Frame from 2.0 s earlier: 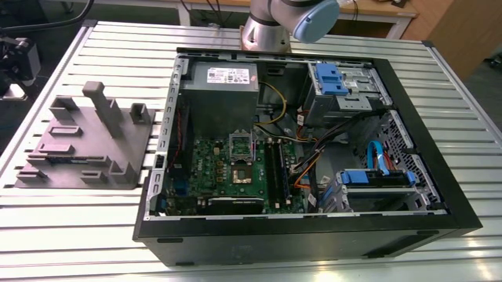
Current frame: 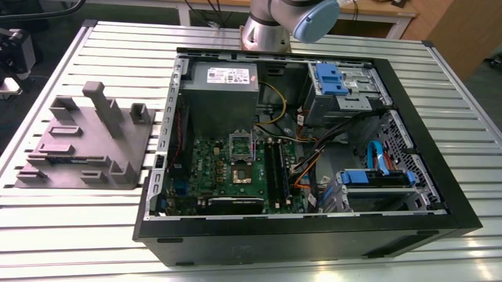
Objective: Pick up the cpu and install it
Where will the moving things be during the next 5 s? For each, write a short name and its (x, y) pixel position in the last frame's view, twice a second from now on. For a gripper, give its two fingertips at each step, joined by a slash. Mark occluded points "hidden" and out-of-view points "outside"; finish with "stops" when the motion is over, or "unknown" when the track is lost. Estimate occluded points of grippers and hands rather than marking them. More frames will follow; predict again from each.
silver square CPU chip: (9, 85) (9, 85) (9, 85) (7, 82) (5, 80) (3, 77) (0, 74) (0, 70) hidden hidden hidden
gripper: (33, 97)/(9, 96) (33, 97)/(9, 96) (33, 96)/(9, 96) (31, 94)/(7, 94) (29, 92)/(4, 91) (26, 89)/(1, 88) (24, 86)/outside (21, 83)/outside (19, 80)/outside (16, 76)/outside (13, 73)/outside

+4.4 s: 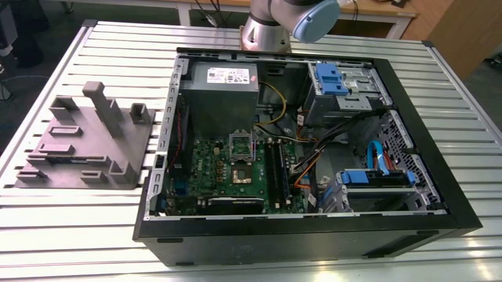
gripper: (16, 77)/outside (14, 74)/outside (11, 71)/outside (8, 67)/outside (10, 67)/outside (10, 68)/outside stops

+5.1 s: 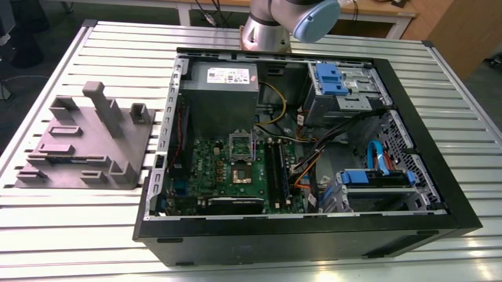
silver square CPU chip: hidden hidden (0, 57) (0, 57) (1, 56) (2, 55) (5, 55) (7, 55) stops
gripper: (14, 68)/outside (16, 68)/outside (20, 68)/outside (20, 68)/outside (23, 68)/outside (26, 68)/outside (29, 68)/(2, 67) (32, 68)/(5, 67) stops

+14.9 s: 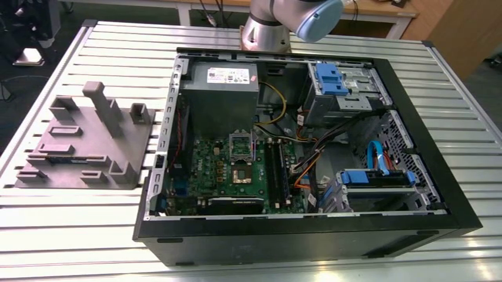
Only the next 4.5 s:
silver square CPU chip: (30, 56) (31, 56) (32, 56) (34, 56) (36, 56) (38, 56) (40, 56) (42, 56) stops
gripper: (54, 69)/(26, 68) (55, 69)/(27, 68) (56, 69)/(28, 68) (56, 69)/(29, 68) (59, 69)/(31, 68) (61, 69)/(34, 68) (63, 69)/(35, 68) (65, 69)/(37, 68) stops

